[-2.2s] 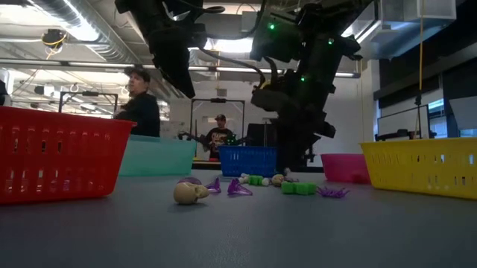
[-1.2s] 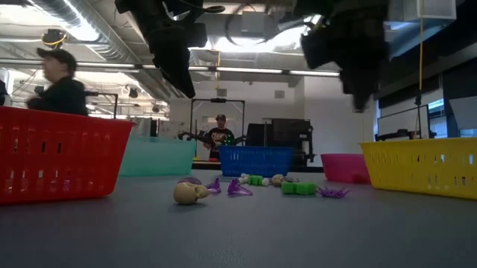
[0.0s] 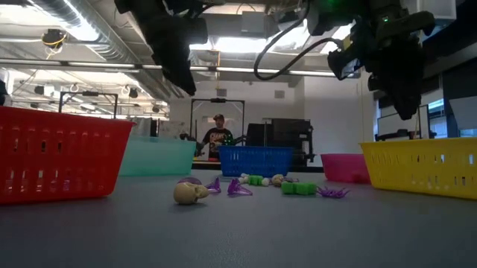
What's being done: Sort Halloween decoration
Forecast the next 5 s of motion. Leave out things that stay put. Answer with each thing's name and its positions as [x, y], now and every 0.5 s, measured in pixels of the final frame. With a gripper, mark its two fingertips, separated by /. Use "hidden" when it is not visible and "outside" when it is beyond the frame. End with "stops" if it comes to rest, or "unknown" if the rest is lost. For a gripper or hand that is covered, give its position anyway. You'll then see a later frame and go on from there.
robot's left gripper: [194, 95]/[193, 91] [222, 55]/[219, 46] [250, 53]/[248, 43] [264, 99]/[264, 94] [266, 152]/[266, 152] [261, 171]/[258, 174] [255, 176]/[250, 179] [260, 171]/[254, 177] [259, 171]/[253, 177] [258, 181]/[251, 186] [257, 181]/[251, 186]
robot's right gripper: [411, 116]/[408, 120] [411, 116]/[407, 120] [411, 116]/[407, 120] [404, 117]/[401, 121] [401, 119]/[397, 122] [397, 119]/[393, 122] stops

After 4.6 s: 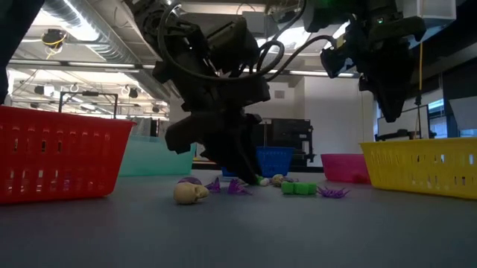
green toy figure: [256, 179] [256, 179] [260, 174] [262, 175] [262, 175] [263, 165] [255, 118] [226, 94] [228, 80] [198, 91] [151, 116]
robot's left gripper: [258, 181]/[251, 186] [257, 181]/[251, 187] [254, 182]/[252, 186] [257, 181]/[255, 183] [257, 181]/[257, 182] [258, 176]/[258, 176] [252, 117]/[252, 117] [212, 97]/[212, 97] [222, 89]/[221, 88] [214, 88]/[213, 86] [146, 118]/[145, 118]
robot's right gripper: [395, 119]/[391, 122] [393, 119]/[390, 123] [393, 119]/[390, 123] [393, 119]/[390, 123] [393, 119]/[390, 123] [393, 119]/[390, 122] [395, 118]/[392, 122] [375, 117]/[372, 122] [341, 114]/[340, 120] [293, 109]/[296, 115] [293, 108]/[294, 113]

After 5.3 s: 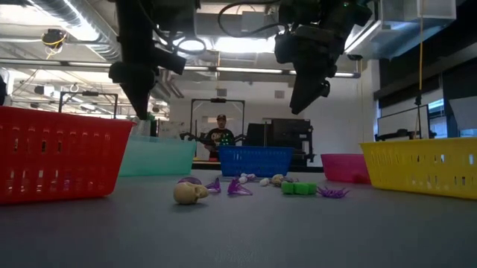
robot's left gripper: [143, 117]/[143, 118] [143, 116]/[143, 120] [139, 105]/[139, 107] [142, 107]/[142, 105] [158, 102]/[158, 99] stops
robot's right gripper: [293, 108]/[294, 113] [293, 108]/[294, 113] [294, 109]/[295, 114] [289, 109]/[291, 117] [289, 121]/[277, 126] [284, 157]/[270, 156] [281, 171]/[266, 168] [285, 180]/[268, 176] [287, 190]/[270, 185] [288, 192]/[271, 187] [286, 192]/[276, 189]

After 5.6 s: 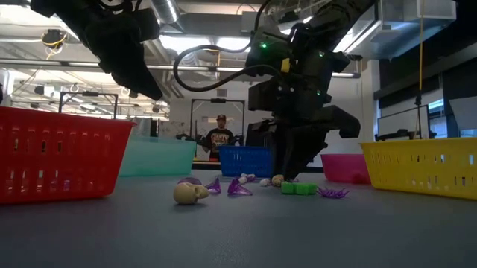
purple spider ring: [274, 179] [268, 157] [262, 135] [258, 120] [255, 118] [253, 116] hidden hidden hidden hidden hidden
robot's left gripper: [160, 100]/[160, 97] [160, 100]/[160, 97] [160, 100]/[161, 97] [161, 100]/[161, 96] [161, 99]/[162, 96] [162, 99]/[162, 95] [163, 98]/[163, 94] [180, 79]/[181, 72] [203, 46]/[204, 35] [221, 40]/[222, 27] [221, 42]/[222, 29]
robot's right gripper: [285, 192]/[279, 190] [284, 186]/[278, 185] [278, 160]/[274, 158] [260, 108]/[258, 106] [259, 115]/[257, 114] [258, 119]/[256, 117] [260, 119]/[255, 116] [271, 120]/[266, 118] [295, 86]/[289, 89] [302, 73]/[296, 77] [283, 80]/[273, 81]

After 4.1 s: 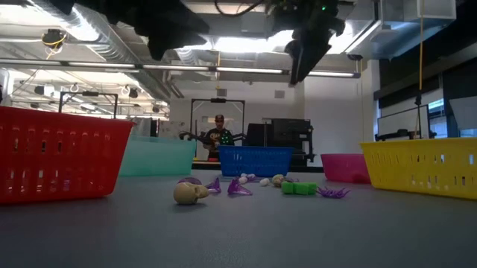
robot's left gripper: [208, 42]/[209, 30] [221, 42]/[222, 29] stops
robot's right gripper: [299, 81]/[293, 84] [302, 73]/[295, 78] [278, 85]/[269, 86] [264, 119]/[261, 119] [259, 144]/[261, 142] [256, 177]/[259, 171] [251, 178]/[256, 175] [252, 178]/[255, 176] stops

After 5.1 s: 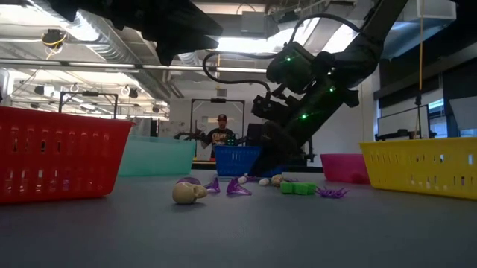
robot's right gripper: [250, 177]/[253, 176] [248, 175]/[254, 176] [248, 175]/[253, 176] [246, 171]/[253, 174] [246, 170]/[253, 173] [246, 168]/[254, 171] [245, 167]/[254, 170] [244, 164]/[252, 168] [242, 178]/[251, 180] [249, 184]/[254, 185] [251, 189]/[252, 189]

